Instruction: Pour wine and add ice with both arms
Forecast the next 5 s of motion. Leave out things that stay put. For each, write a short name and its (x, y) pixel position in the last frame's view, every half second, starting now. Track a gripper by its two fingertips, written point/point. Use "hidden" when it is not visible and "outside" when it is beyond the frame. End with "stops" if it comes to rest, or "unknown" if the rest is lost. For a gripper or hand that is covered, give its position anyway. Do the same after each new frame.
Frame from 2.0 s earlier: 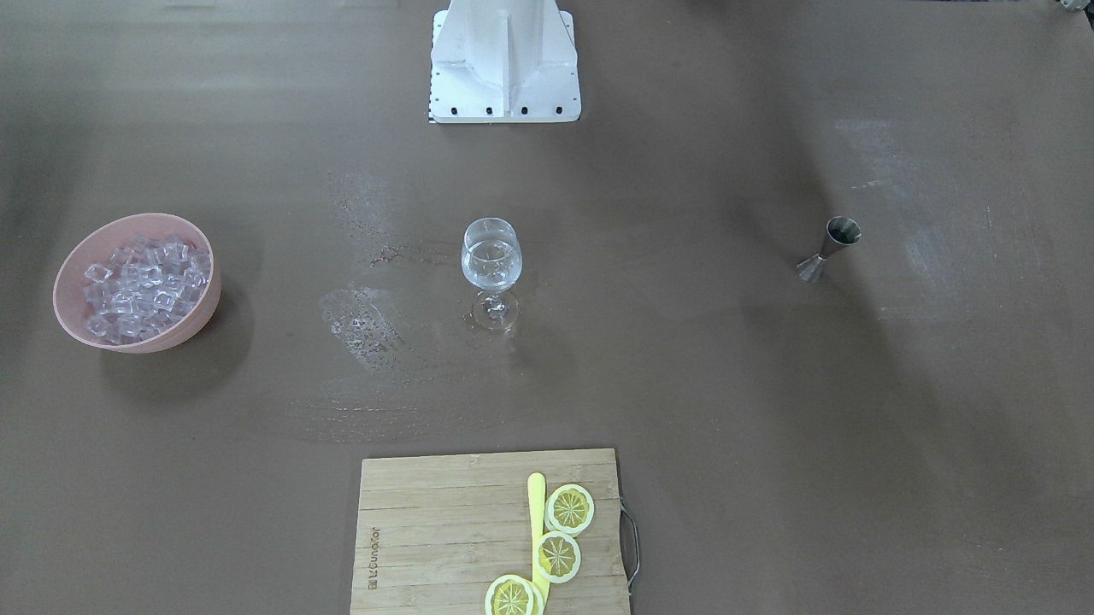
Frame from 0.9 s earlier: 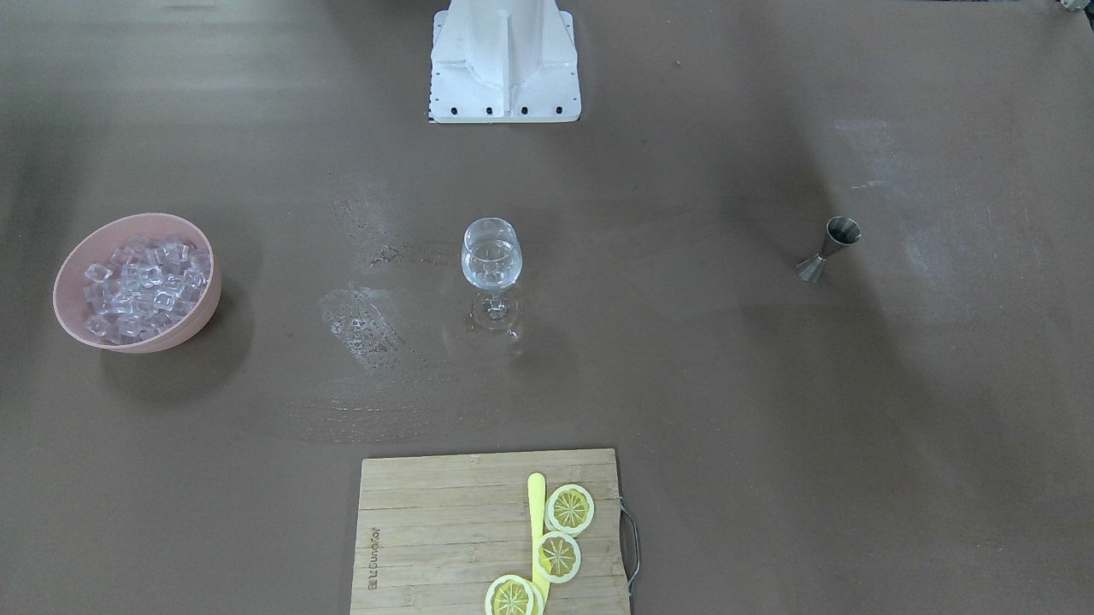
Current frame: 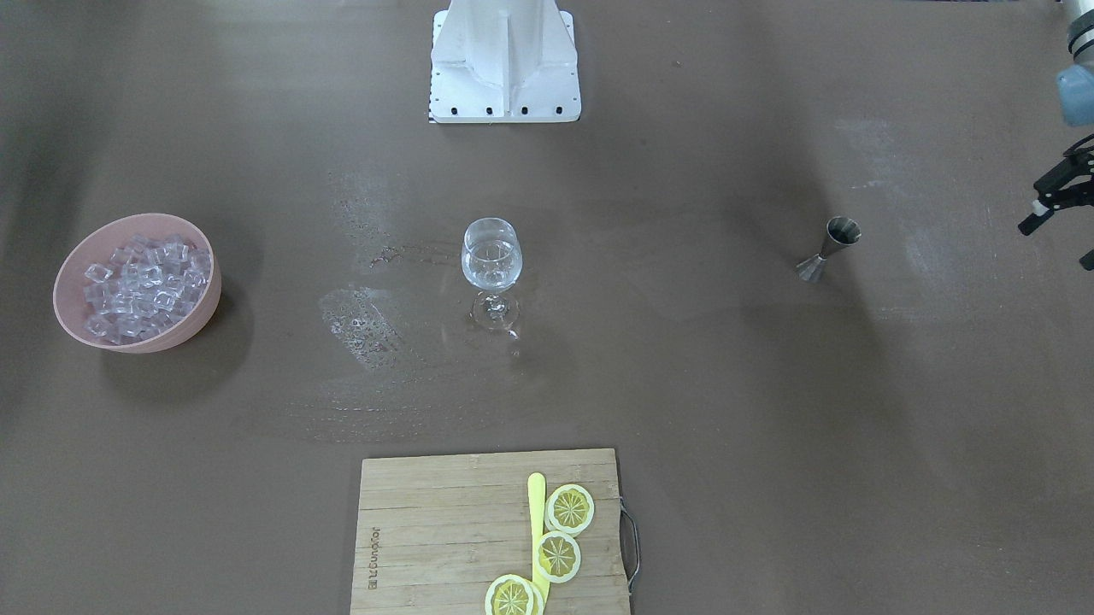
steel jigger: (827, 249) (827, 249) (827, 249) (827, 249) (827, 249) (827, 249) (827, 249) (827, 249) (827, 249) (824, 245) (800, 240)
robot's left gripper: (1061, 266)/(1005, 231) (1041, 265)/(981, 224) (972, 268)/(919, 226) (929, 257)/(882, 215) (902, 260)/(856, 220) (878, 269)/(832, 230) (864, 277)/(819, 238) (846, 272)/(805, 234) (822, 268)/(795, 240) (815, 264)/(797, 246) (797, 258)/(788, 248)

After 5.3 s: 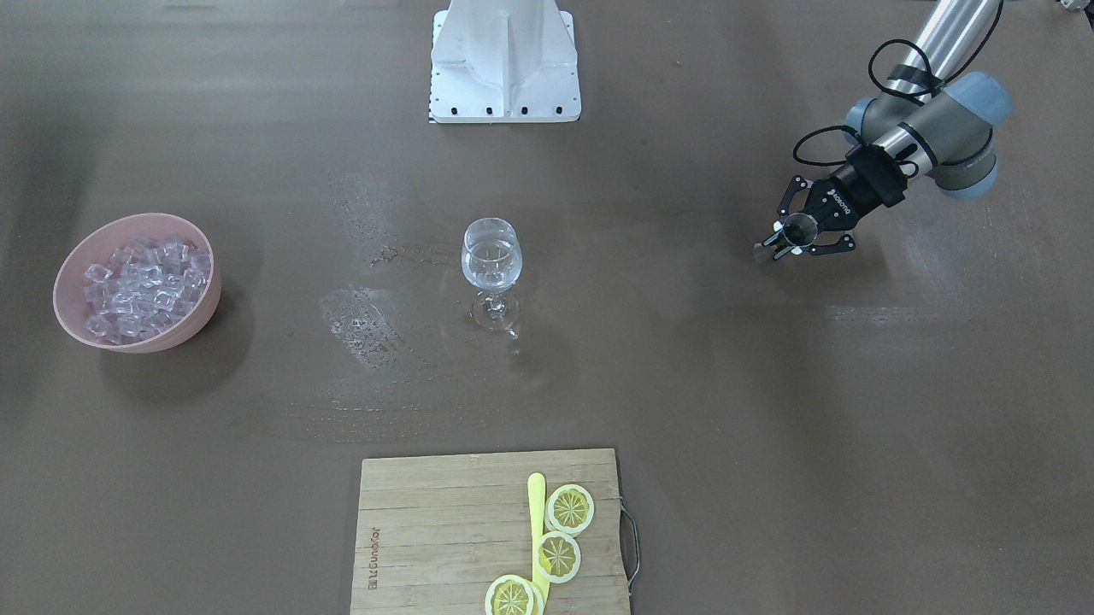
steel jigger: (786, 237) (733, 260) (679, 282) (631, 285) (591, 270) (546, 265) (525, 267) (526, 273) stops
robot's left gripper: (773, 256)/(765, 245) (731, 276)/(722, 265) (663, 316)/(653, 303) (620, 316)/(610, 304) (582, 299)/(574, 286) (534, 294)/(527, 284) (513, 291)/(509, 284) (506, 295)/(505, 291) (515, 307)/(515, 305) (516, 306)/(518, 305) (506, 294)/(510, 295)

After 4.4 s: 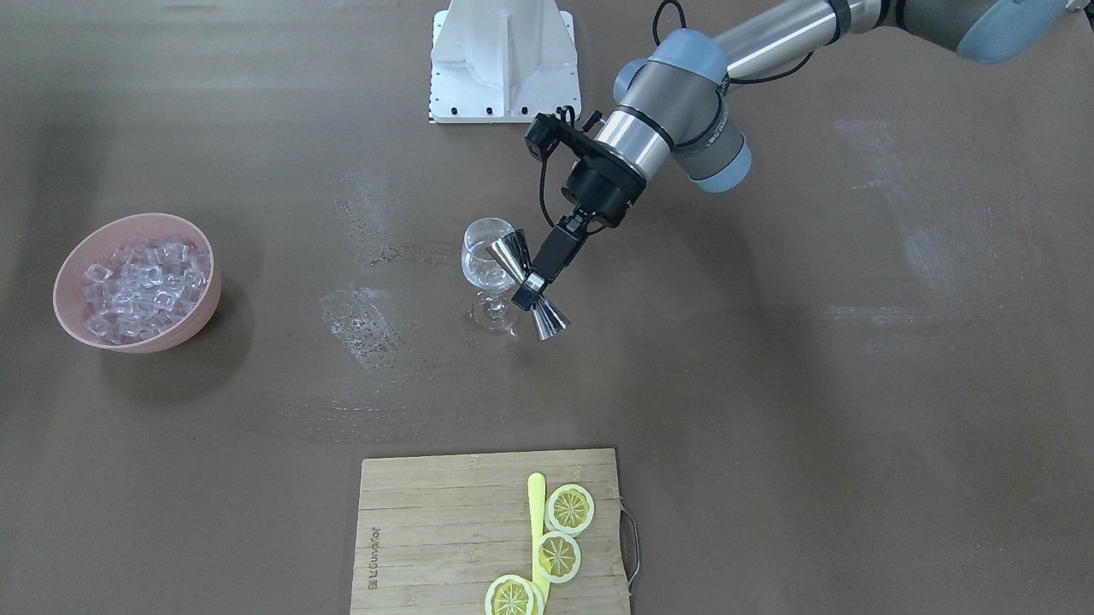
steel jigger: (528, 284) (526, 281) (523, 278) (533, 278) (603, 295) (673, 311) (777, 330) (887, 338) (921, 330) stops
robot's left gripper: (518, 309)/(520, 308) (507, 295)/(510, 297) (505, 293)/(510, 296) (511, 297)/(519, 301) (505, 280)/(511, 284) (601, 314)/(594, 313) (766, 368)/(749, 362) (886, 362)/(870, 357) (913, 353)/(898, 348) (921, 351)/(906, 348) (935, 347)/(901, 337)
robot's right gripper: outside outside outside outside outside outside outside (28, 231)/outside (85, 258)/(10, 282) (102, 258)/(29, 282) (107, 256)/(34, 280)

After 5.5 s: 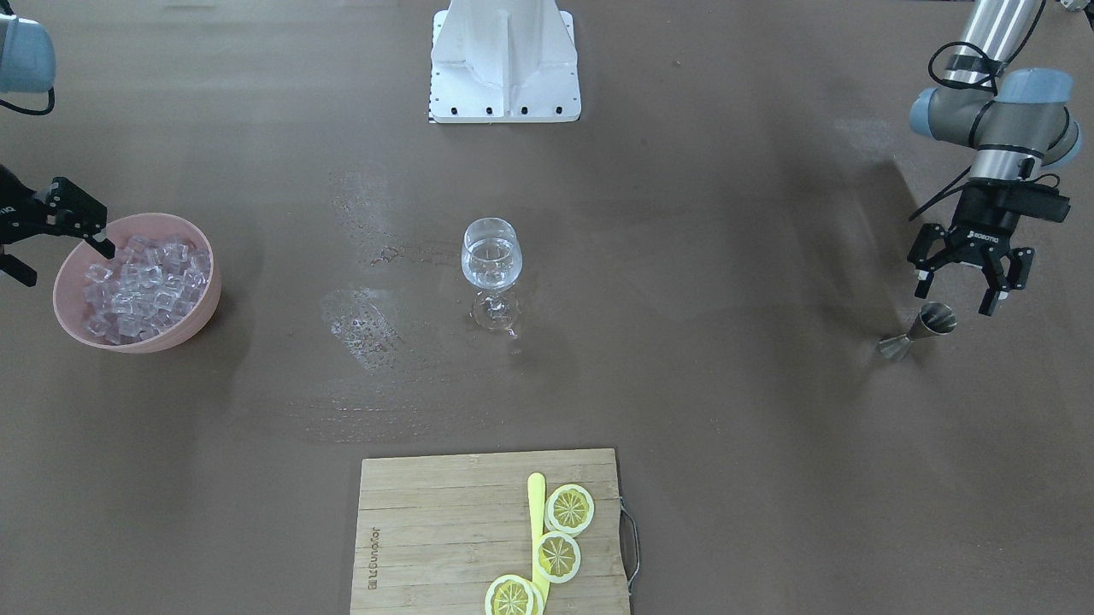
clear ice cube: (152, 273) (152, 273) (152, 273) (152, 273) (152, 273) (152, 273) (152, 273) (153, 272) (153, 269) (230, 257) (353, 240)
robot's left gripper: (990, 304)/(930, 288) (1008, 296)/(949, 280) (1071, 357)/(1012, 351) outside/(1042, 396) outside/(1036, 392) outside/(1046, 377) outside/(1049, 368) outside/(1050, 367) stops
robot's right gripper: (111, 256)/(39, 281) (123, 260)/(50, 283) (169, 270)/(97, 291) (176, 268)/(107, 284) (174, 261)/(119, 274) (186, 259)/(135, 273) (176, 262)/(128, 277) (168, 270)/(138, 279) (158, 271)/(139, 277) (228, 258)/(209, 263) (395, 231)/(374, 233)

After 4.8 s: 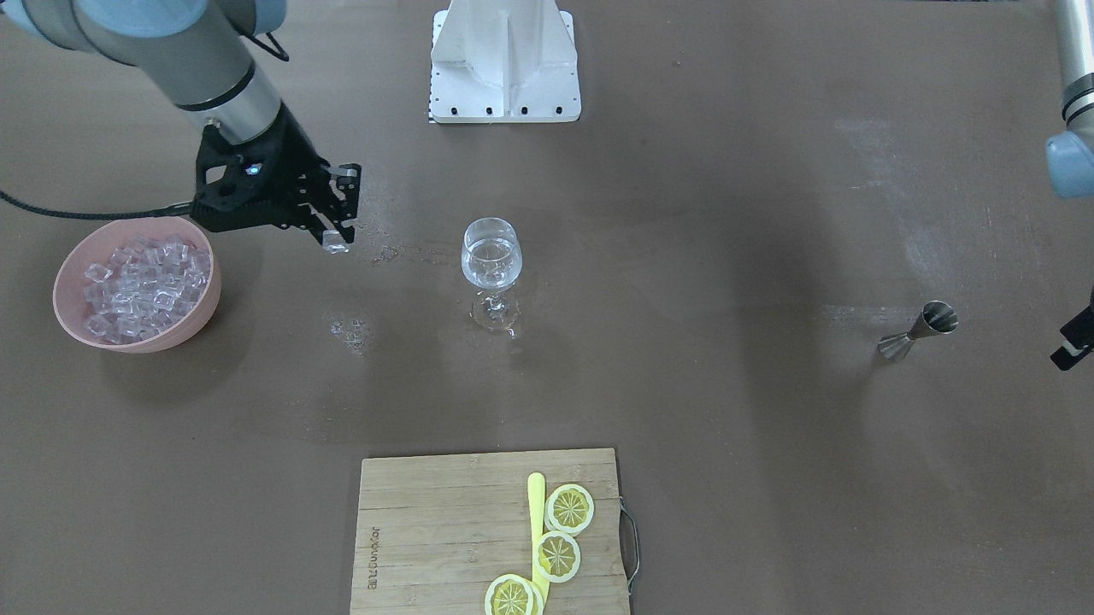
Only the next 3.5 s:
clear ice cube: (335, 243) (387, 235) (438, 228) (476, 239) (491, 263) stops
robot's left gripper: outside/(1059, 365) outside/(1055, 369) outside/(1054, 370) outside/(1056, 367) outside/(1055, 367) outside/(1058, 365) outside/(1053, 336) outside/(1048, 293)
robot's right gripper: (349, 241)/(329, 244) (454, 228)/(433, 230) (481, 226)/(460, 228) (503, 221)/(451, 226) (414, 234)/(340, 241) (185, 276)/(101, 291) outside outside

